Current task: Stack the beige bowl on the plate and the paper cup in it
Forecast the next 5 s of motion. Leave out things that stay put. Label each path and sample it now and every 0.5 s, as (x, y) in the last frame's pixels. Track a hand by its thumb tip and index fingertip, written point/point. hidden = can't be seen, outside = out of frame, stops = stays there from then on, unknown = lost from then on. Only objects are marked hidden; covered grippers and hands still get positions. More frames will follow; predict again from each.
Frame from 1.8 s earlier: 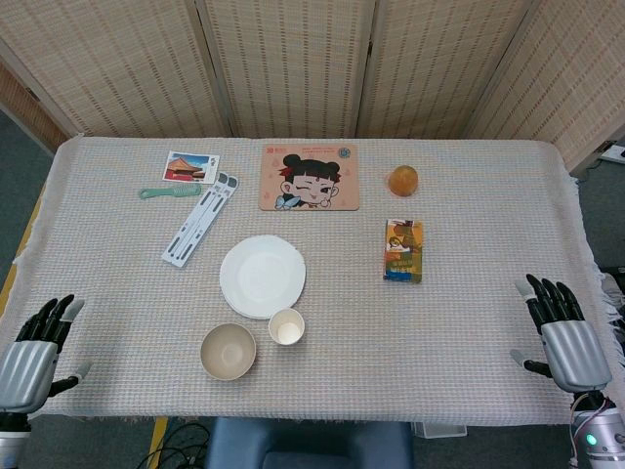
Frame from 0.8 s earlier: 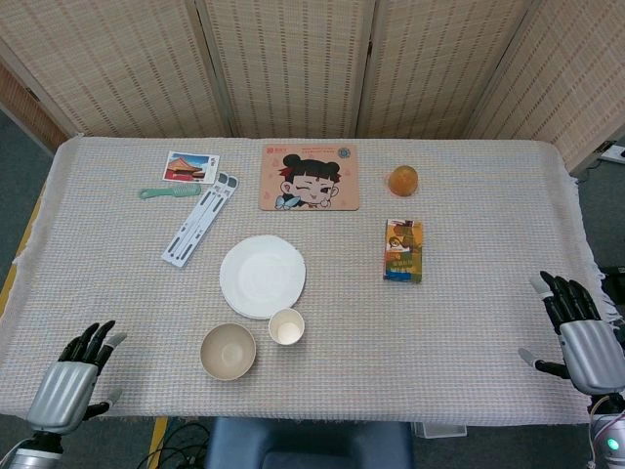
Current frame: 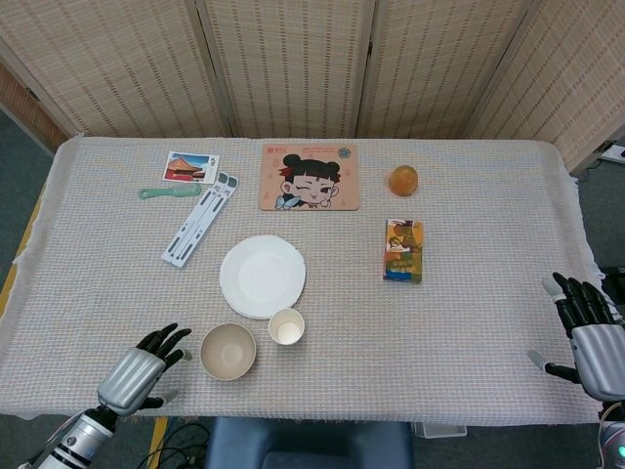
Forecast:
beige bowl: (228, 352) (228, 352) (228, 352) (228, 352) (226, 351) (220, 345) (222, 319) (235, 288) (250, 272) (255, 268) (255, 268)
left robot hand: (177, 393)/(190, 357) (193, 384)/(205, 356) (203, 383)/(209, 360) (209, 382)/(212, 364) (210, 380)/(213, 367) (207, 374)/(212, 363) (209, 347)/(214, 336) (220, 313)/(226, 303) (235, 297)/(241, 285) (241, 291)/(246, 281) (241, 290)/(246, 280)
right robot hand: (528, 352)/(544, 279) (532, 350)/(550, 277) (535, 349)/(555, 276) (538, 349)/(560, 276) (540, 348)/(563, 275) (541, 347)/(564, 275) (546, 346)/(571, 274) (549, 342)/(575, 270) (557, 339)/(586, 267) (562, 338)/(593, 265) (564, 337)/(596, 264)

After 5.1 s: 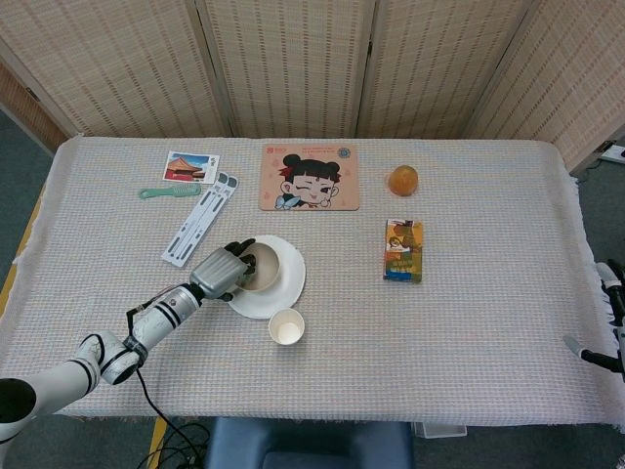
left robot hand: (241, 290)/(246, 280) (243, 289)/(252, 278) (241, 290)/(258, 273) (233, 287)/(251, 264) (203, 327)/(226, 283) (229, 343)/(254, 303) (250, 346)/(276, 312) (249, 344)/(279, 304) (260, 346)/(292, 306) (262, 345)/(296, 304) (265, 346)/(297, 308)
right robot hand: (564, 337)/(597, 264) (566, 339)/(601, 266) (567, 339)/(602, 267) (561, 342)/(595, 268) (552, 345)/(580, 274) (560, 349)/(592, 276) (565, 353)/(601, 278) (567, 352)/(603, 278) (578, 356)/(617, 283) (581, 357)/(621, 284) (583, 359)/(623, 286)

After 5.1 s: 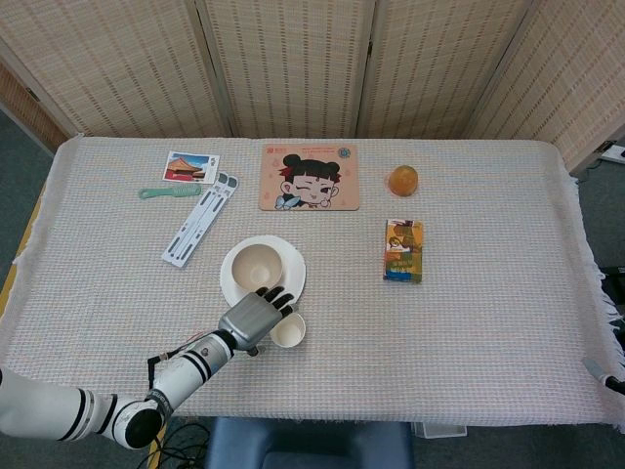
white paper cup: (287, 330) (286, 335) (283, 337) (281, 314) (269, 283) (255, 259) (251, 263) (249, 265) (245, 266) (255, 264) (254, 264)
left robot hand: (266, 347)/(297, 309) (269, 347)/(295, 318) (266, 344)/(291, 317) (264, 324)/(286, 293) (254, 297)/(273, 261) (240, 274)/(259, 238) (236, 277)/(255, 243) (234, 279)/(252, 245) (232, 281)/(248, 247) (237, 279)/(257, 243) (240, 280)/(259, 240)

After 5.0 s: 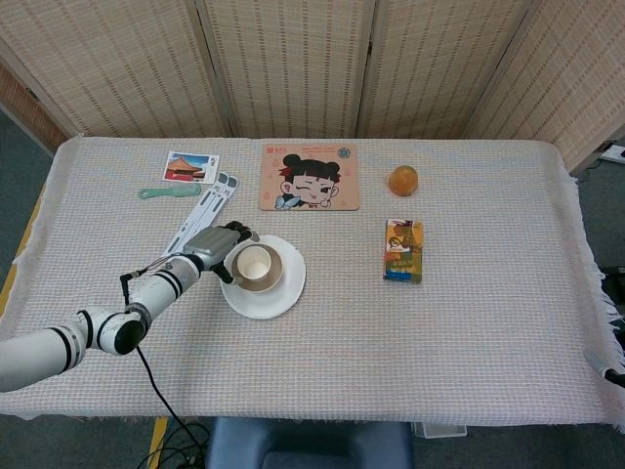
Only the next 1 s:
left robot hand: (240, 280)/(259, 240) (222, 286)/(237, 231) (137, 317)/(140, 256)
right robot hand: (585, 353)/(623, 279) (574, 355)/(613, 281) (553, 349)/(579, 278)

